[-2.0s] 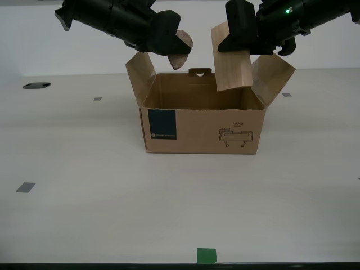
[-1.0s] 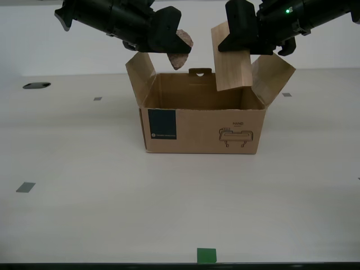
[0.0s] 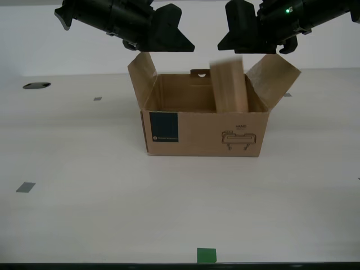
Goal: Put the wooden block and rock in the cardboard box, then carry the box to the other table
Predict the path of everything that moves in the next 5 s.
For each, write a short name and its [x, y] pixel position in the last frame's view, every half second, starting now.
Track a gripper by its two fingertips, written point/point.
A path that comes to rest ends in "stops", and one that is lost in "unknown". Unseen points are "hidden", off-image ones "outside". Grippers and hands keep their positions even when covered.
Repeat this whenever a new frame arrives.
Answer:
wooden block: [229, 91] [214, 104] [205, 113] stops
left gripper: [194, 48]/[182, 51] [196, 46]/[179, 52] [196, 38]/[176, 47] [195, 21]/[173, 31] [193, 4]/[171, 16] [181, 2]/[157, 17] [165, 5]/[141, 24] [149, 8]/[124, 30] [144, 19]/[118, 40] [142, 32]/[115, 50] [140, 43]/[112, 59]
right gripper: [218, 47]/[235, 51] [215, 47]/[237, 52] [213, 46]/[239, 52] outside outside outside outside [291, 3]/[327, 20] [287, 13]/[323, 31] [282, 27]/[317, 44] [276, 41]/[310, 59]

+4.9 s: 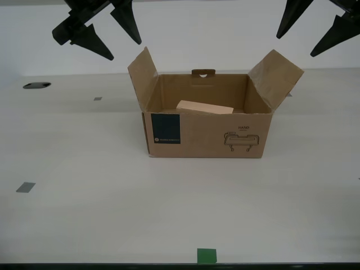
left gripper: [140, 43]/[112, 59] [140, 43]/[112, 59] [143, 45]/[115, 61] [148, 47]/[121, 62] [153, 48]/[124, 61] [157, 53]/[127, 63] [158, 59]/[128, 69] [165, 70]/[134, 79] [167, 74]/[136, 82] [168, 76]/[137, 84] [166, 77]/[136, 85]
right gripper: [278, 38]/[312, 56] [267, 61]/[300, 78] [259, 72]/[292, 87] [257, 68]/[290, 83] [257, 68]/[290, 84] [256, 68]/[290, 84] [256, 68]/[290, 84] [255, 68]/[289, 83] [253, 73]/[286, 87] [249, 78]/[282, 91] [249, 78]/[280, 90]

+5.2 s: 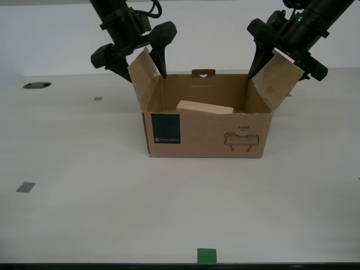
cardboard box: [208, 111] [208, 111] [208, 111] [209, 108] [210, 96] [212, 83] [217, 76] [215, 74] [216, 73] [216, 71] [217, 70]
wooden block: [205, 113] [205, 113] [205, 113] [205, 110] [205, 102] [205, 93] [209, 94] [206, 90] [207, 89] stops
left gripper: [165, 78]/[135, 85] [164, 78]/[137, 84] [158, 79]/[145, 82] [153, 77]/[151, 78] [153, 66]/[150, 67] [152, 56]/[149, 57] [155, 49]/[152, 50] [151, 37]/[149, 38] [152, 36]/[149, 37] [152, 34]/[149, 35] [153, 33]/[150, 34]
right gripper: [249, 79]/[279, 90] [252, 80]/[273, 89] [255, 82]/[266, 87] [258, 80]/[261, 82] [260, 66]/[263, 68] [262, 52]/[266, 53] [269, 43]/[273, 44] [272, 47]/[275, 48] [272, 46]/[275, 47] [272, 45]/[276, 46] [273, 42]/[276, 44]

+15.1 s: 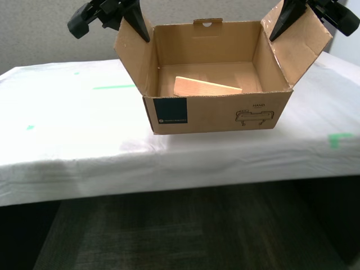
cardboard box: [215, 74] [213, 76] [213, 76] [209, 74] [204, 77] [198, 86] [193, 93] [192, 99] [192, 99] [191, 100] [191, 102]
wooden block: [208, 92] [205, 95] [205, 95] [202, 93] [197, 94] [191, 100] [186, 105] [186, 108] [186, 108] [186, 109] [186, 111]
left gripper: [148, 42]/[146, 43] [145, 47]/[142, 48] [144, 47]/[141, 48] [144, 43]/[141, 44] [144, 47]/[141, 48] [144, 56]/[141, 57] [144, 64]/[142, 65] [146, 67]/[143, 68] [146, 67]/[143, 68] [150, 64]/[139, 68] [155, 62]/[134, 68]
right gripper: [271, 40]/[274, 42] [268, 41]/[271, 43] [267, 41]/[271, 43] [265, 40]/[269, 42] [257, 47]/[260, 48] [245, 58]/[249, 60] [236, 68]/[240, 70] [236, 74]/[240, 76] [236, 76]/[239, 78] [232, 74]/[244, 78] [227, 72]/[249, 79]

